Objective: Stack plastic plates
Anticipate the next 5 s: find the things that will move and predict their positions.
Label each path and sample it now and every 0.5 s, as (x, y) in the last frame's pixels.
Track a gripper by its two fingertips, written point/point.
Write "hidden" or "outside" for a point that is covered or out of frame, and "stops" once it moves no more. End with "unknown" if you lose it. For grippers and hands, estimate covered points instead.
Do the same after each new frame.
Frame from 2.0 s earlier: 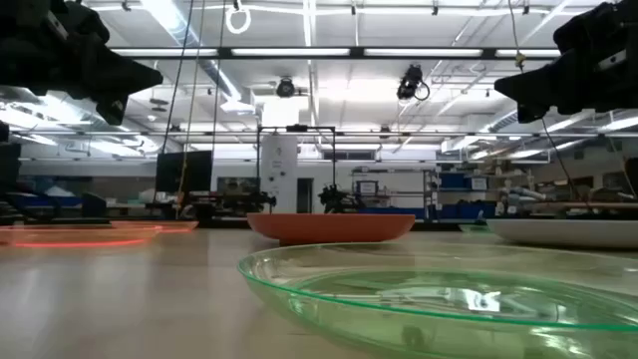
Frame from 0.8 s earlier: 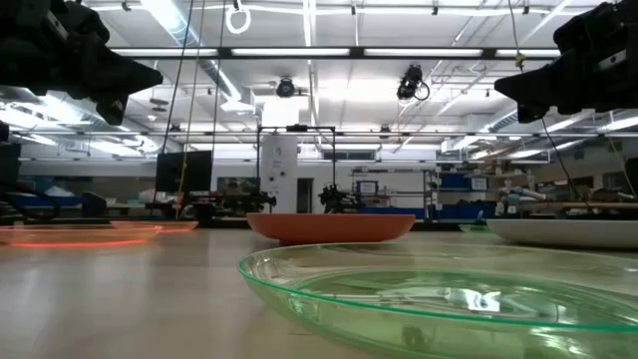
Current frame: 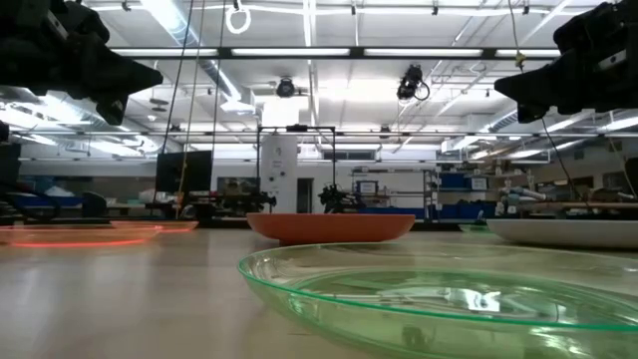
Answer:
robot's right gripper: (493, 87)/(492, 88) (493, 87)/(492, 87) (493, 86)/(492, 87) (494, 30)/(493, 31) (446, 67)/(446, 68) (414, 123)/(418, 126) (476, 204)/(483, 197) (505, 232)/(509, 223) (499, 235)/(501, 226) (496, 234)/(496, 230) (495, 231)/(495, 231)

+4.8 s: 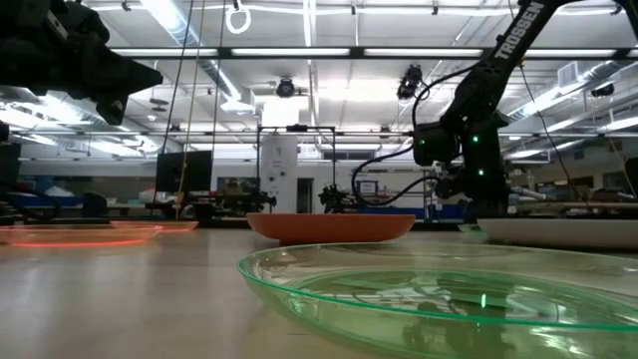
transparent green plate: (504, 230) (503, 220) (438, 170) (363, 115) (311, 105) (309, 182) hidden (323, 212) (322, 215) hidden hidden
robot's right gripper: (494, 232)/(494, 232) (496, 223)/(496, 222) (443, 164)/(443, 164) (381, 111)/(381, 111) (347, 102)/(347, 102) (341, 180)/(341, 180) (347, 211)/(347, 211) (344, 212)/(344, 212) (344, 212)/(342, 209) (343, 214)/(339, 207) (342, 214)/(338, 203)

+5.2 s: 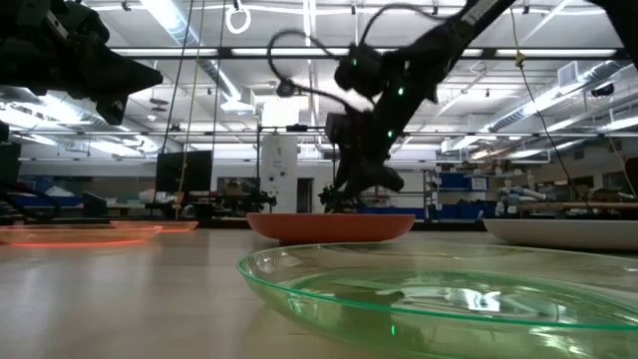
transparent green plate: (467, 300) (467, 300) (467, 300) (467, 300) (467, 300) (467, 300) (463, 300) (436, 297) (401, 290) (311, 125) (289, 141)
robot's right gripper: (340, 198)/(335, 186) (339, 79)/(323, 71) outside outside outside outside outside/(620, 259) (608, 324)/(527, 271) (557, 317)/(541, 306) (445, 129)/(445, 129) (317, 139)/(317, 139)

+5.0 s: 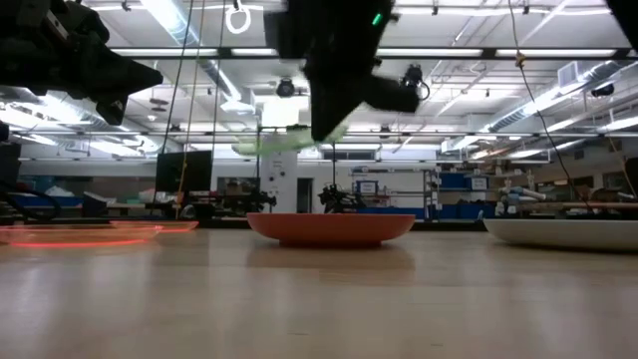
transparent green plate: (289, 141) (312, 182) (321, 204) (325, 217) (325, 217) (325, 213) hidden hidden hidden hidden hidden
white plate: (571, 234) (571, 234) (571, 234) (571, 234) (571, 234) (571, 234) (571, 234) (571, 234) (571, 234) (554, 220) (454, 155)
robot's right gripper: (317, 139)/(317, 139) (340, 193)/(340, 193) (325, 203)/(325, 203) (325, 215)/(325, 215) (323, 214)/(323, 213) (326, 208)/(325, 203) (347, 180)/(343, 174) (463, 159)/(471, 154) (515, 226)/(523, 218) (537, 247)/(539, 244) (431, 143)/(431, 143)

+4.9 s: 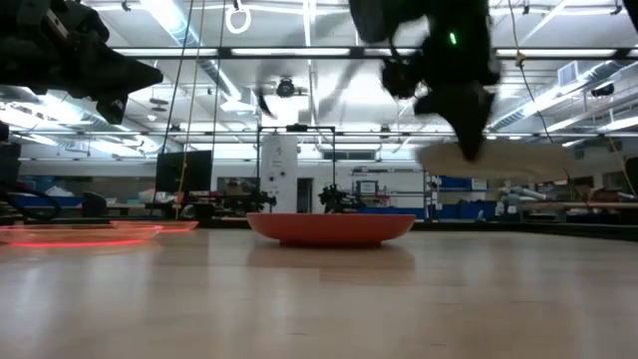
white plate: (495, 162) (329, 145) (328, 194) (334, 205) (342, 213) stops
robot's right gripper: (472, 159)/(472, 159) (368, 150)/(366, 150) (365, 205)/(364, 203) (372, 217)/(370, 214) (373, 201)/(359, 189) (382, 192)/(370, 180) (386, 190)/(376, 180) outside outside outside outside

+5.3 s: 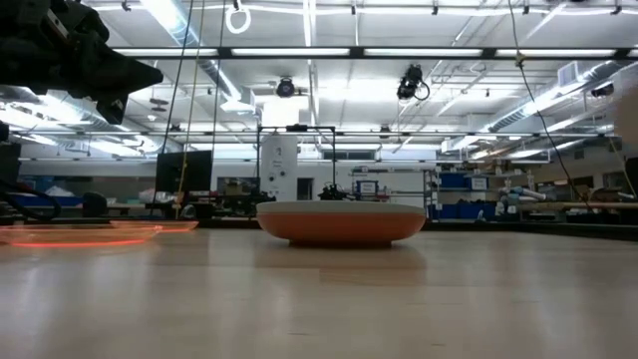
beige plate: (636, 120) (421, 114) (330, 164) (339, 193) (341, 205) (340, 201) (339, 191) (341, 204) stops
robot's left gripper: (161, 78)/(160, 76) (161, 78)/(160, 76) (161, 78)/(160, 76) (161, 78)/(160, 76) (161, 78)/(160, 76) (161, 78)/(160, 76) (161, 78)/(160, 76) (161, 78)/(160, 76) (161, 78)/(160, 76) (161, 78)/(160, 76) (152, 18)/(151, 16)
robot's right gripper: outside (370, 79)/(370, 80) (370, 164)/(369, 164) (390, 201)/(389, 201) (396, 214)/(394, 214) (398, 214)/(394, 212) (399, 193)/(385, 187) (399, 173)/(384, 168) (372, 146)/(360, 142) (284, 64)/(284, 70) (373, 74)/(368, 79)

